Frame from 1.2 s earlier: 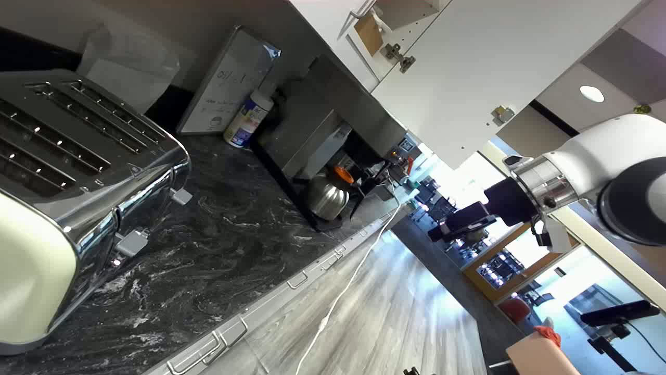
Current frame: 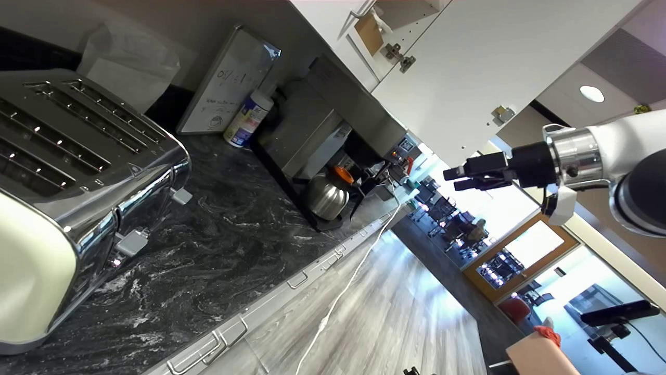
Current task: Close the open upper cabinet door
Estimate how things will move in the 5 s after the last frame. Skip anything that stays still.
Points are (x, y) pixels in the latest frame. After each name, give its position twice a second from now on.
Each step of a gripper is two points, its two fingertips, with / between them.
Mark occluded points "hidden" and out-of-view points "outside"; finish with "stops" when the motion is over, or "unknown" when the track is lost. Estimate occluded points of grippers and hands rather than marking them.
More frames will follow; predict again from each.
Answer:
gripper: (454, 185)/(445, 175) (494, 158)/(485, 140) (497, 154)/(489, 134) (495, 138)/(488, 115) (512, 146)/(504, 120) (516, 156)/(508, 128) (528, 154)/(523, 125) (543, 155)/(541, 126) (532, 160)/(532, 134) (511, 160)/(513, 136) (505, 148)/(507, 135)

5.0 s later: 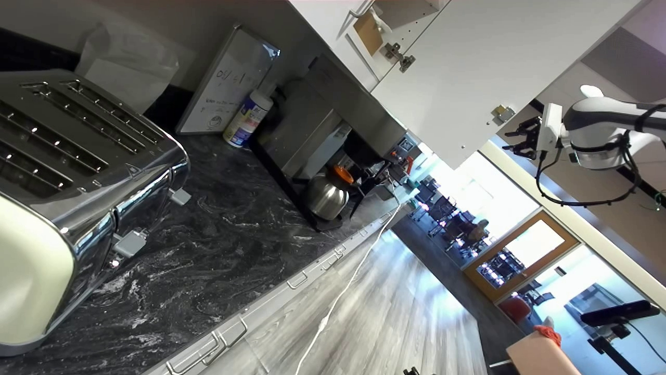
white cabinet door: (506, 52) (506, 52) (506, 52) (506, 51) (504, 49) (500, 46) (484, 40) (458, 36) (434, 35) (423, 32) (412, 30)
gripper: (505, 148)/(507, 135) (503, 136)/(503, 136) (495, 130)/(495, 130) (492, 132)/(492, 132) (491, 129)/(491, 129) (492, 121)/(492, 120) (487, 96)/(487, 96) (478, 47)/(478, 47) (456, 10)/(456, 9) outside outside

